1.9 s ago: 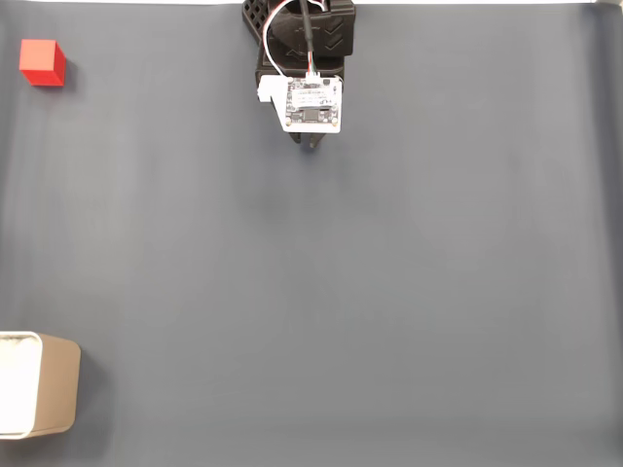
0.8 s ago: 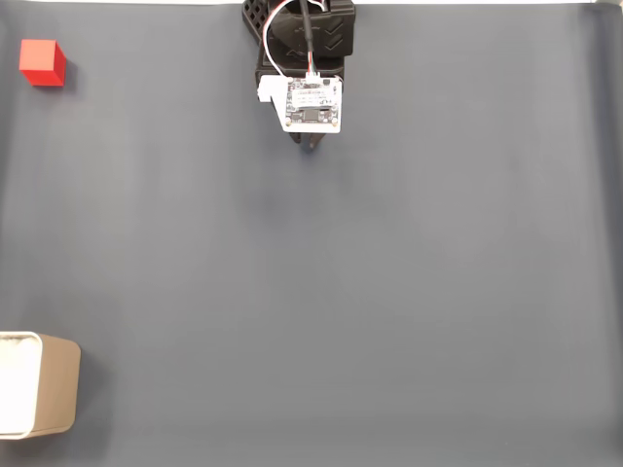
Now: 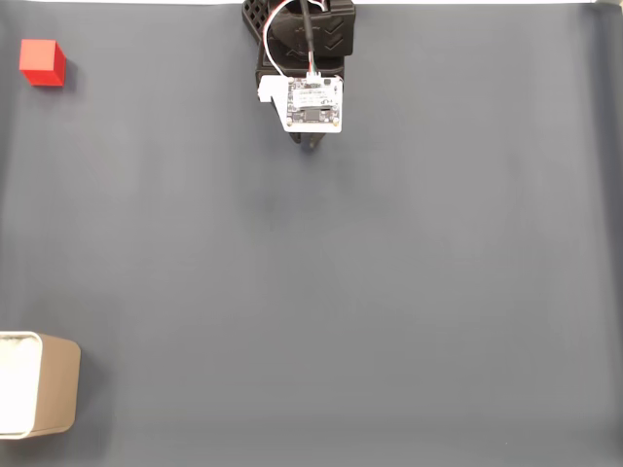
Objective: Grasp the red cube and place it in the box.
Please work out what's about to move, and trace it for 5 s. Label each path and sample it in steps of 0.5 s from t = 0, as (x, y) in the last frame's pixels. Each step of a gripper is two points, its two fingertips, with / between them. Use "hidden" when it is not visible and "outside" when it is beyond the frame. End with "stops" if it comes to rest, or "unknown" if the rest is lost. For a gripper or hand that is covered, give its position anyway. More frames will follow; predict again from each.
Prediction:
robot gripper: (299, 143)/(312, 147) (299, 143)/(308, 146) (300, 161)/(309, 164) (301, 169)/(310, 172) (279, 172)/(290, 175) (219, 156)/(230, 162) (138, 127)/(147, 136) (113, 83)/(117, 87) (88, 38)/(86, 38) (71, 9)/(65, 11) (66, 7)/(59, 31)

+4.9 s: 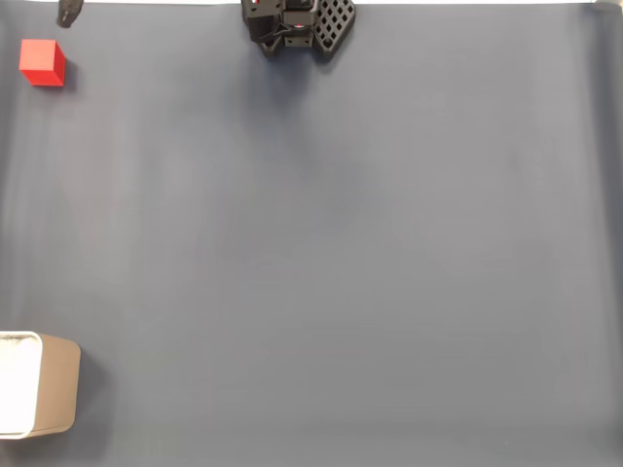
red cube: (43, 63) (43, 63) (43, 63) (43, 63) (43, 63) (43, 63) (43, 63) (42, 68) (42, 70) (41, 74) (44, 76)
robot gripper: (67, 6)/(62, 26) (60, 12)/(48, 50) (58, 21)/(46, 64) (56, 31)/(44, 78) (55, 41)/(42, 92) (55, 46)/(42, 99) (56, 53)/(44, 109) (53, 59)/(40, 116) (48, 60)/(34, 116) (46, 63)/(33, 97) (47, 65)/(38, 94)

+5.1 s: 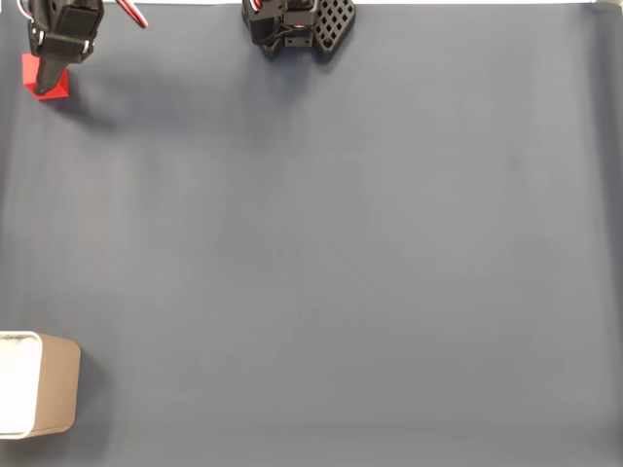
red cube: (45, 76) (36, 94) (51, 178) (45, 243) (25, 296) (4, 348) (0, 363) (0, 369) (1, 375) (6, 378) (10, 381)
robot gripper: (48, 65)/(39, 94) (37, 81)/(34, 114) (37, 159)/(63, 199) (29, 223)/(59, 265) (16, 276)/(33, 318) (3, 330)/(7, 371) (0, 344)/(2, 383) (0, 349)/(3, 385) (0, 352)/(6, 392) (0, 352)/(22, 416) (0, 352)/(34, 432)

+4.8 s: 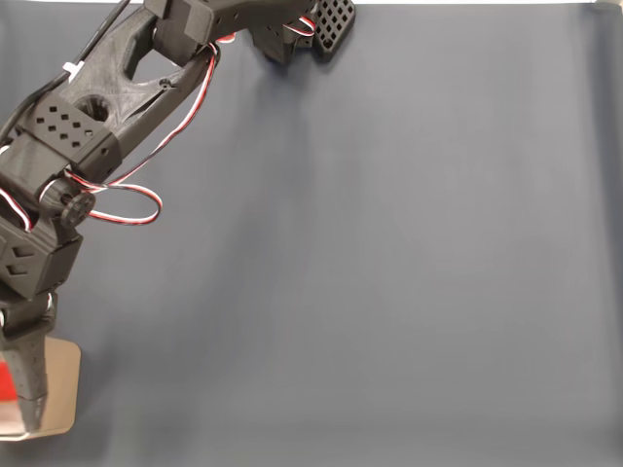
robot gripper: (0, 352)/(32, 431) (0, 352)/(38, 434) (0, 352)/(23, 431) (0, 351)/(5, 390) (100, 346)/(109, 357) (230, 303)/(243, 309) (292, 244)/(304, 247) (293, 205)/(303, 208) (293, 177)/(302, 180) (294, 152)/(304, 154) (295, 146)/(304, 149)

